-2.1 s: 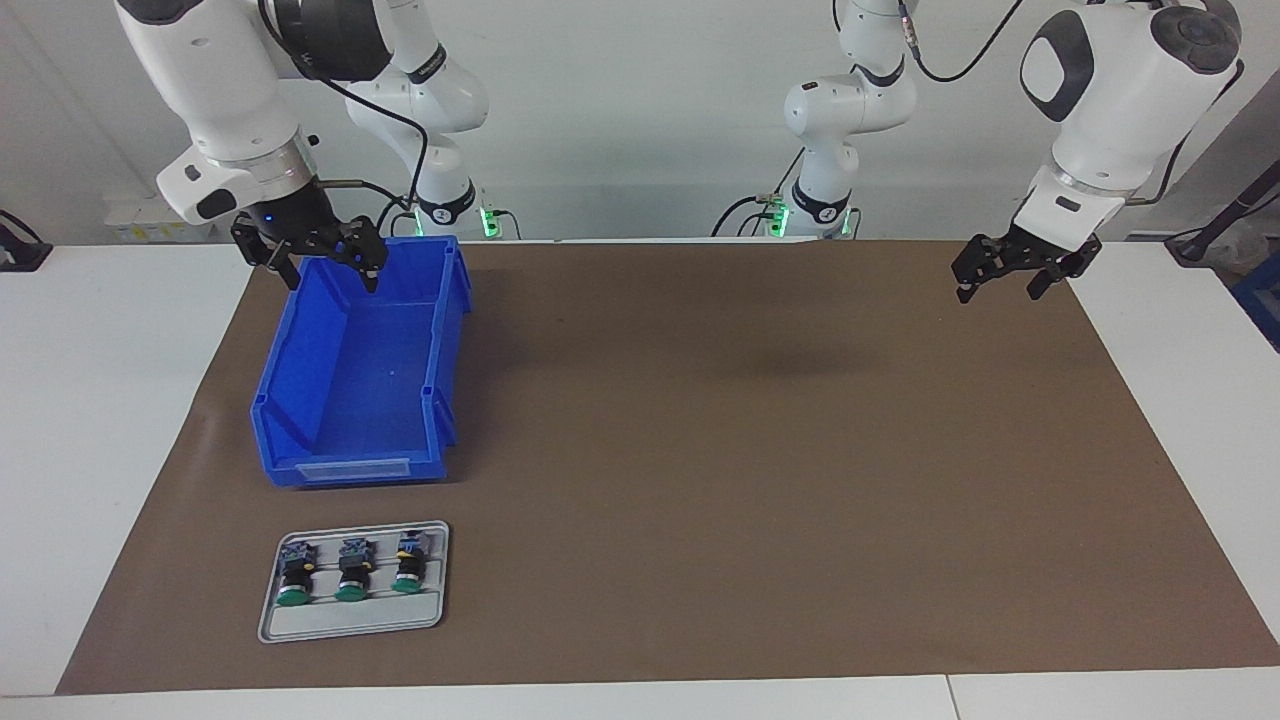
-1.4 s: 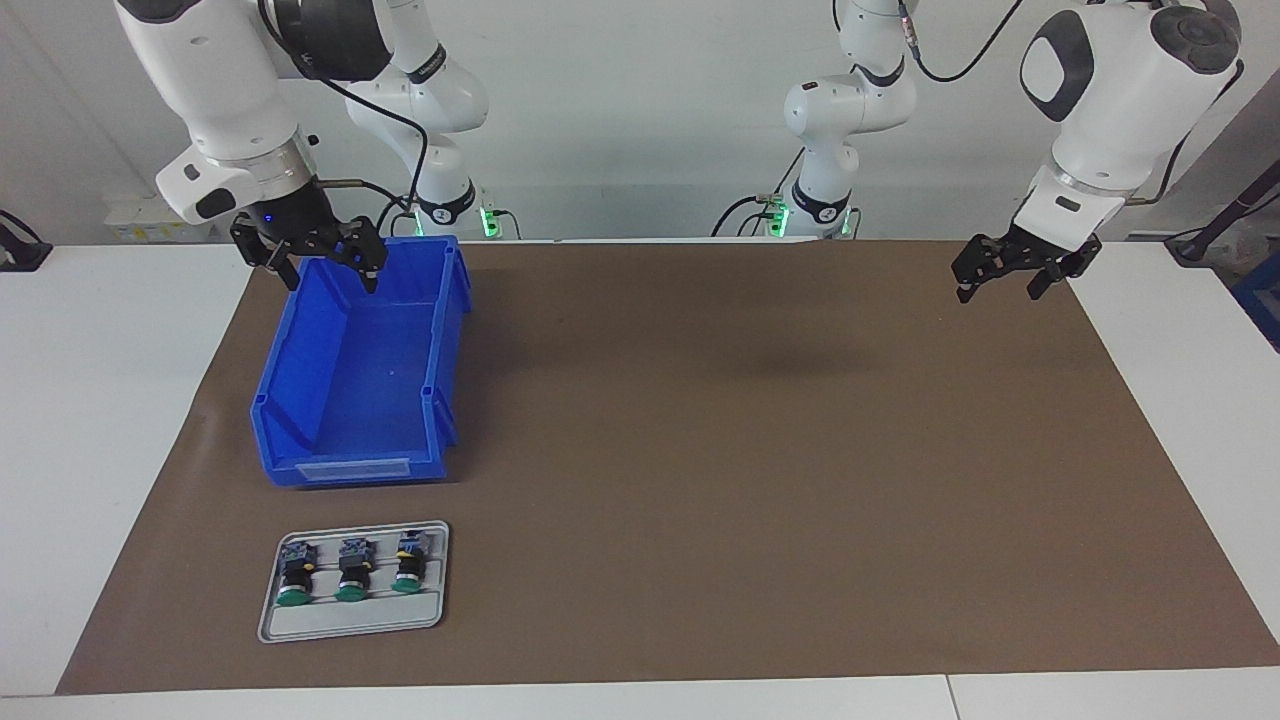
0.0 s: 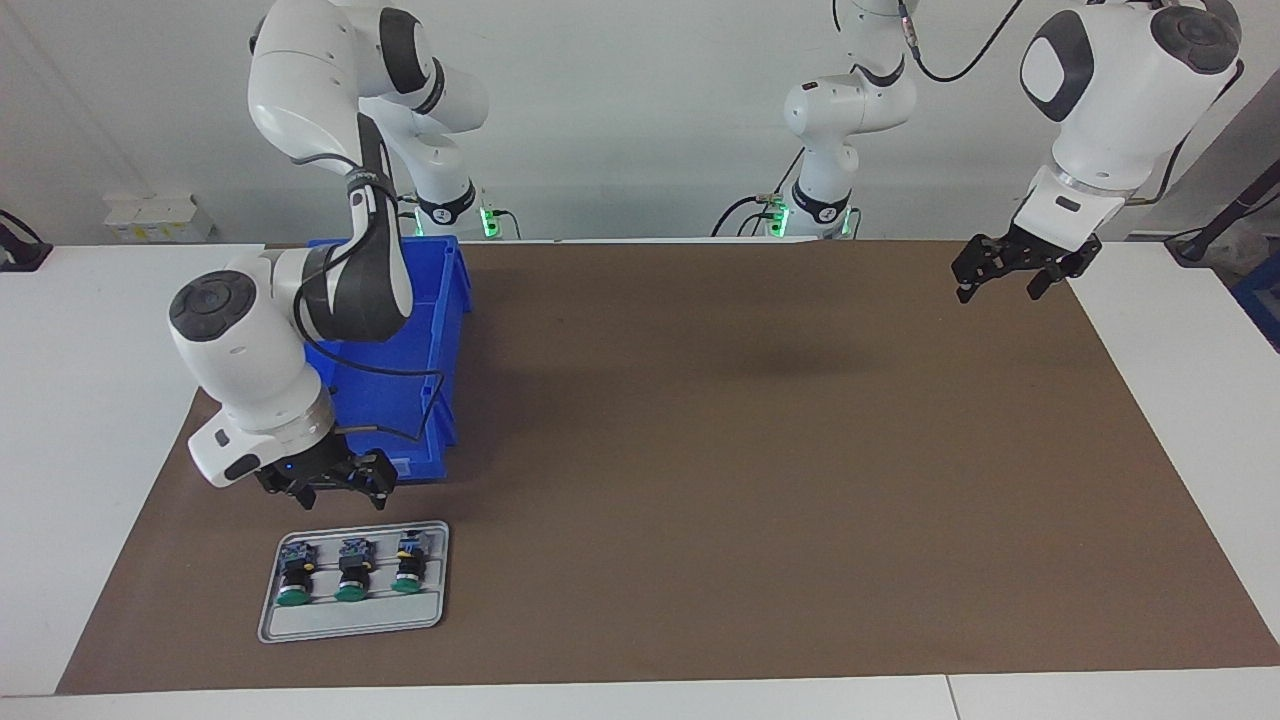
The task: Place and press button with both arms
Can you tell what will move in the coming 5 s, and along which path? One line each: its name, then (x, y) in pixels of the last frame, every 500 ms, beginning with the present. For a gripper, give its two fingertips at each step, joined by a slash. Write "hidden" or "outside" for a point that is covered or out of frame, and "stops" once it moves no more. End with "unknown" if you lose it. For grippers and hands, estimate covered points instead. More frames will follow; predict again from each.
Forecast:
green-capped push button: (354, 570) (354, 570) (354, 570) (354, 570) (351, 571) (387, 539) (471, 491) (572, 441) (674, 392) (716, 374) (720, 376)
robot's left gripper: (967, 296)/(1033, 292) (967, 296)/(1033, 292) (967, 296)/(1033, 292) (967, 296)/(1033, 292) (967, 296)/(1033, 292) (967, 296)/(1033, 292) (967, 296)/(1033, 292) (967, 296)/(1033, 292) (967, 296)/(1033, 292) (964, 295)/(1030, 291) (917, 307)/(986, 314)
robot's right gripper: (312, 502)/(378, 503) (319, 548)/(383, 539) (317, 564)/(376, 555) (326, 566)/(377, 558) (344, 569)/(372, 565) (368, 529)/(393, 537) (508, 465)/(525, 483) (624, 409)/(634, 429) (706, 370)/(713, 388) (726, 369)/(731, 387) (724, 371)/(729, 388)

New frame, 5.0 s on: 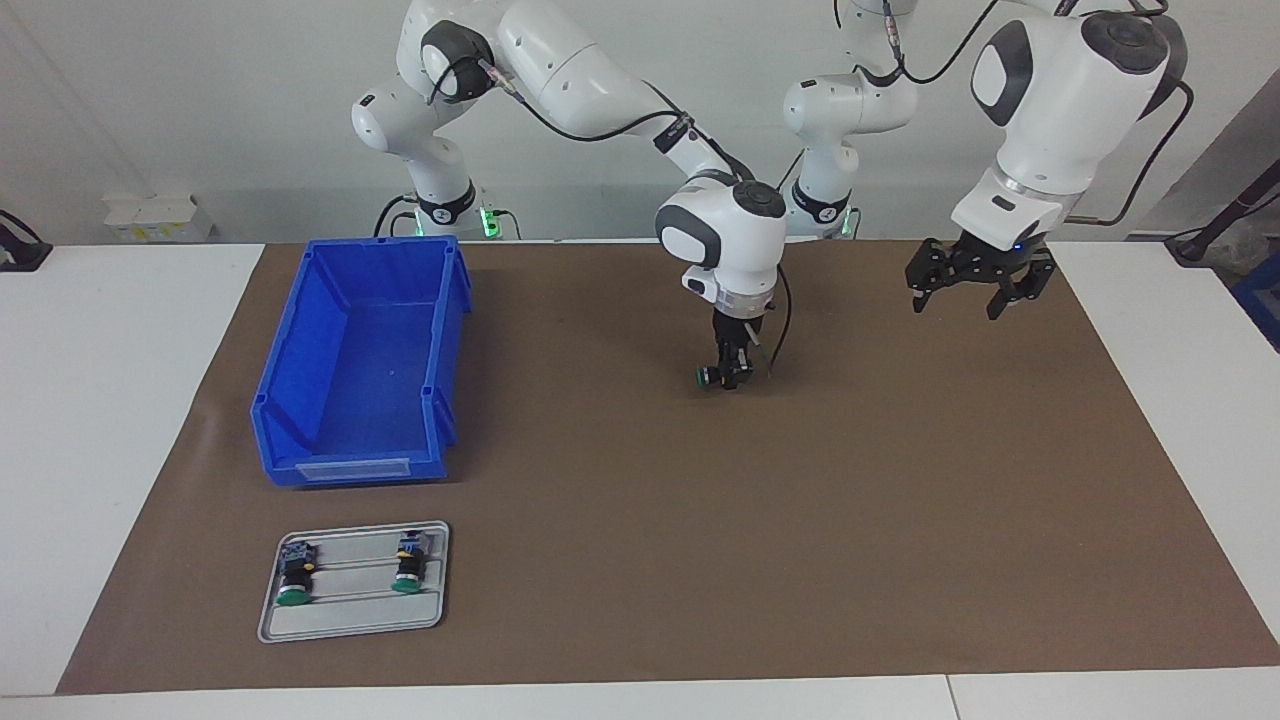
robot's left gripper: (924, 306)/(994, 311) (871, 323)/(938, 342) (827, 383)/(891, 409) (758, 394)/(803, 434) (723, 374)/(746, 417) (708, 358)/(722, 401) (702, 357)/(714, 399) (699, 355)/(710, 397) (700, 363)/(709, 394) (701, 376)/(706, 390) (719, 399)/(727, 414)
robot's right gripper: (725, 371)/(730, 387) (722, 362)/(730, 392) (695, 348)/(712, 386) (586, 331)/(616, 368) (464, 331)/(512, 357) (358, 308)/(424, 316) (333, 295)/(404, 297) stops

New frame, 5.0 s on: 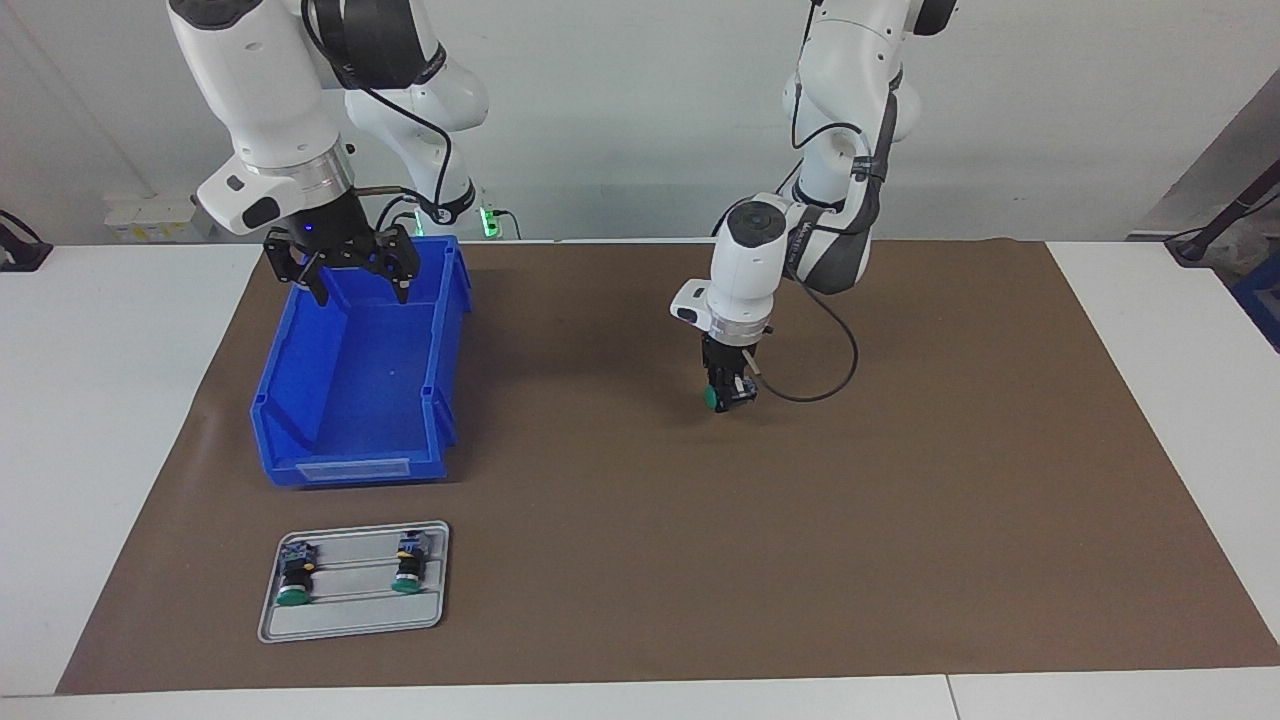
green-capped push button: (728, 394) (794, 401) (851, 403) (856, 401) (825, 403) (797, 417) (769, 432) (758, 439) (763, 440) (750, 428) (741, 413)
robot's left gripper: (715, 397)/(722, 411) (775, 411)/(788, 427) (843, 404)/(857, 422) (847, 396)/(861, 414) (801, 403)/(816, 419) (736, 418)/(751, 432) (740, 437)/(756, 451) (740, 443)/(757, 457) (751, 444)/(768, 458) (738, 429)/(752, 443) (730, 412)/(743, 426)
robot's right gripper: (327, 299)/(401, 297) (322, 295)/(394, 294) (299, 294)/(372, 296) stops

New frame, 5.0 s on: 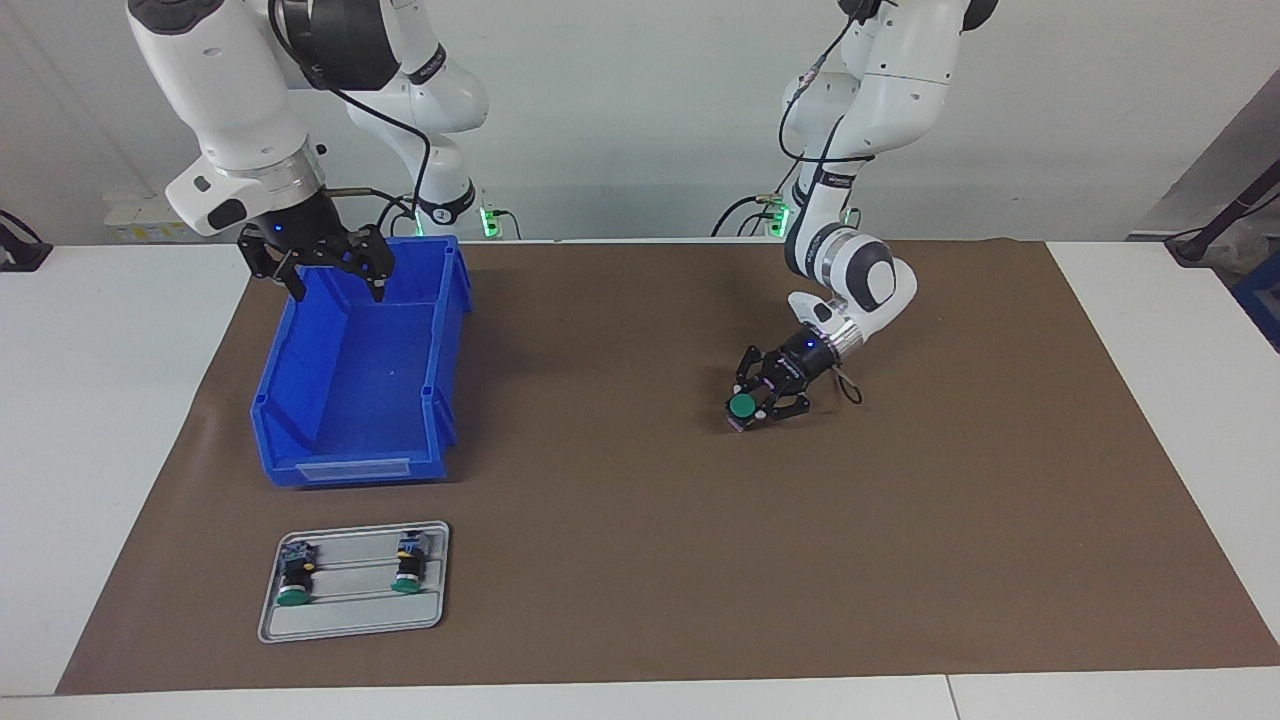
robot's left gripper: (729, 411)/(742, 425) (732, 398)/(744, 412) (733, 397)/(745, 410) (733, 396)/(746, 410) (731, 391)/(753, 415) (727, 380)/(762, 417) (723, 380)/(758, 418) (719, 376)/(754, 415) (711, 372)/(744, 411) (716, 374)/(750, 413) (726, 379)/(762, 417)

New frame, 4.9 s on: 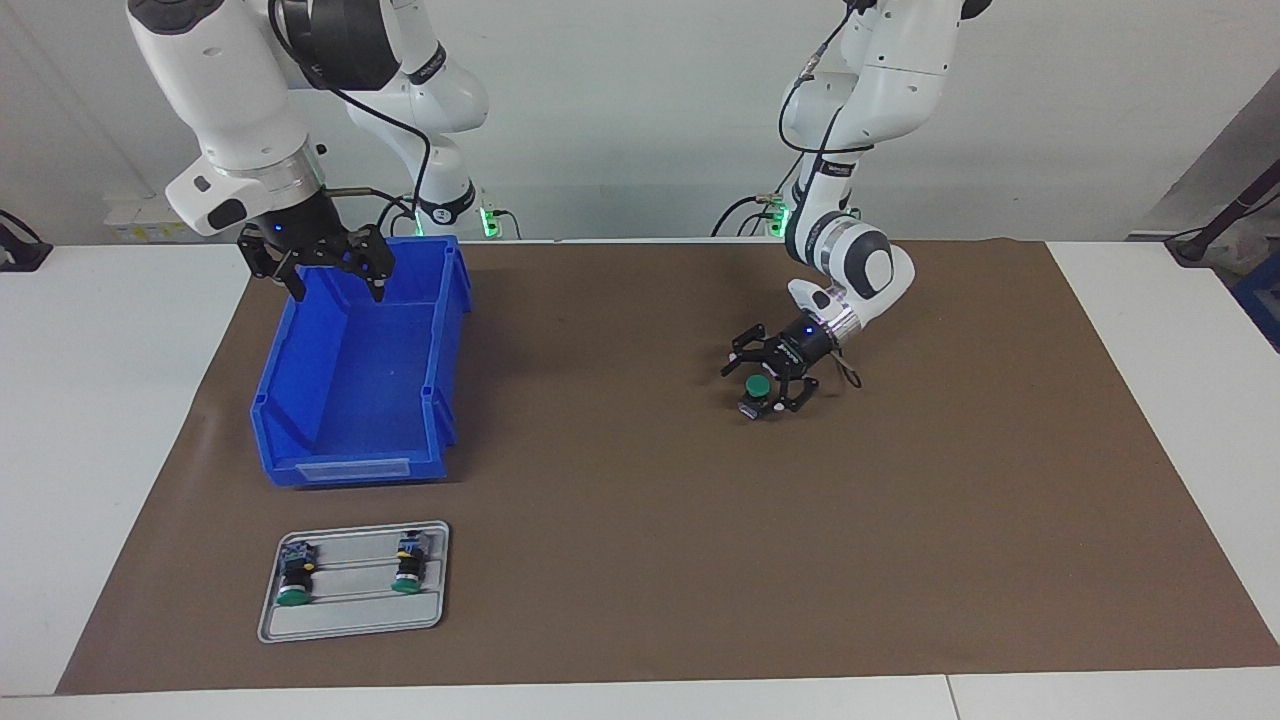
robot's left gripper: (725, 378)/(761, 417) (738, 383)/(775, 421) (753, 374)/(796, 412) (774, 377)/(822, 419) (808, 377)/(856, 423) (874, 368)/(915, 422) (959, 359)/(986, 412) (915, 351)/(959, 394) (873, 365)/(940, 388) (886, 361)/(960, 371) (940, 361)/(1015, 364)

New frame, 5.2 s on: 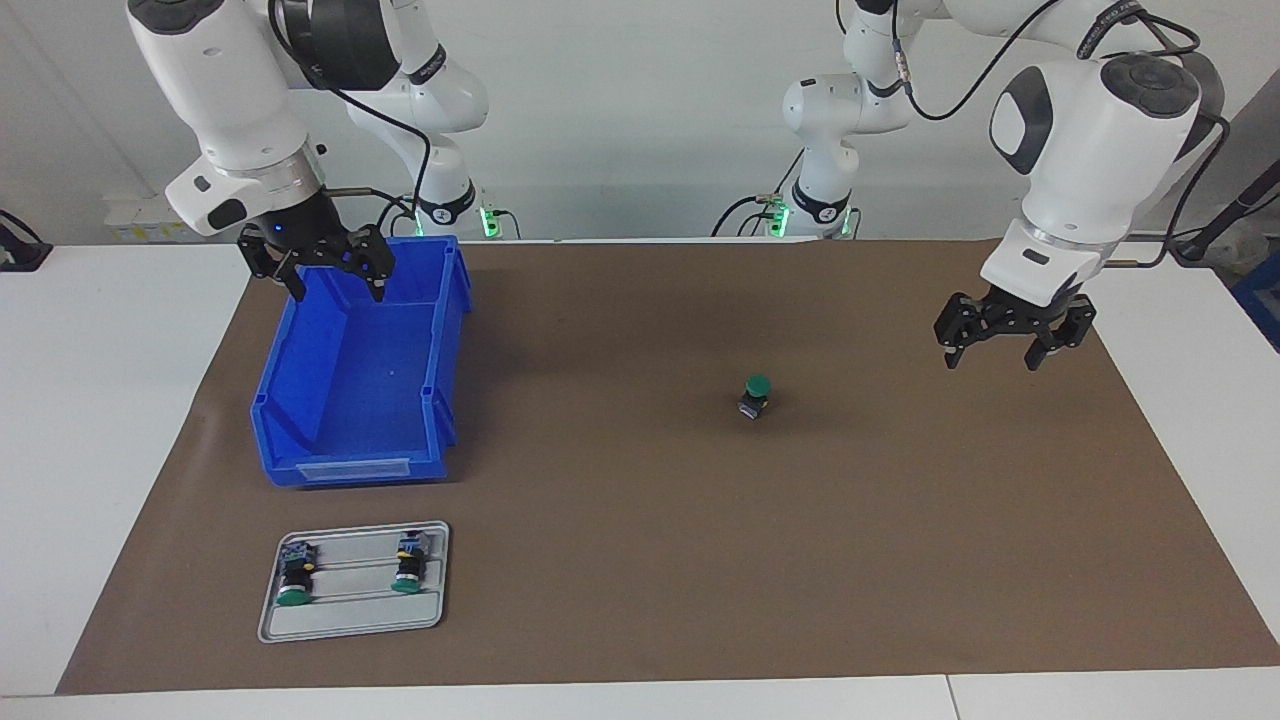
robot's left gripper: (956, 362)/(1031, 362) (985, 357)/(1057, 354) (999, 347)/(1073, 342) (979, 339)/(1055, 336) (963, 331)/(1036, 329) (941, 326)/(1008, 326) (936, 332)/(1001, 332) (946, 334)/(1011, 333) (959, 335)/(1023, 332) stops

